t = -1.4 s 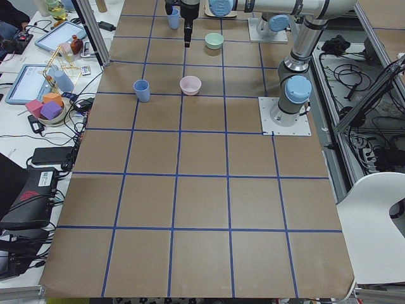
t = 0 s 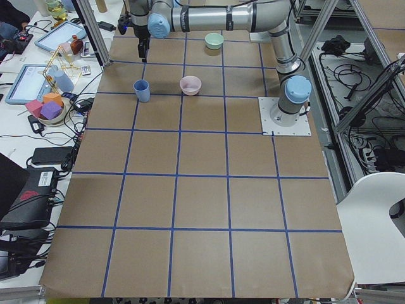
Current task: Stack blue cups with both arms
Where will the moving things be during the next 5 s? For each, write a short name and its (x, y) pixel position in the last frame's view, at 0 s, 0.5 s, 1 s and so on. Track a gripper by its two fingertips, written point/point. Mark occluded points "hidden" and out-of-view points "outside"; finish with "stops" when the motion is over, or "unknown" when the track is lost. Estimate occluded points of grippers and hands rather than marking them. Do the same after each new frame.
blue cup: (142, 91) (143, 91) (143, 92) (144, 89) (144, 84) (163, 73) (183, 61) (194, 57) (197, 57) stops
right gripper: (144, 62)/(142, 57) (140, 74)/(140, 69) (137, 85)/(139, 81) (138, 84)/(140, 81) (141, 77)/(143, 76) (161, 66)/(162, 65) (181, 55)/(182, 53) (193, 51)/(194, 49) (196, 51)/(197, 49) (196, 50)/(197, 47) (190, 40)/(190, 37)

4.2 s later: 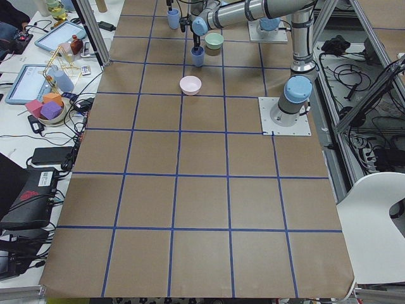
blue cup: (173, 18) (173, 18) (173, 18) (176, 20) (179, 22) (185, 28) (192, 34) (198, 40) (198, 43) (199, 47) (199, 49)
right gripper: (196, 51)/(197, 49) (195, 48)/(196, 45) (187, 35)/(186, 32) (187, 37)/(187, 34) (190, 44)/(191, 41) stops
left gripper: (170, 11)/(170, 8) (172, 13)/(171, 10) (172, 13)/(171, 11) (175, 14)/(174, 11) (178, 15)/(178, 12) (185, 20)/(184, 18) (191, 27)/(191, 24) (197, 32)/(197, 30) stops

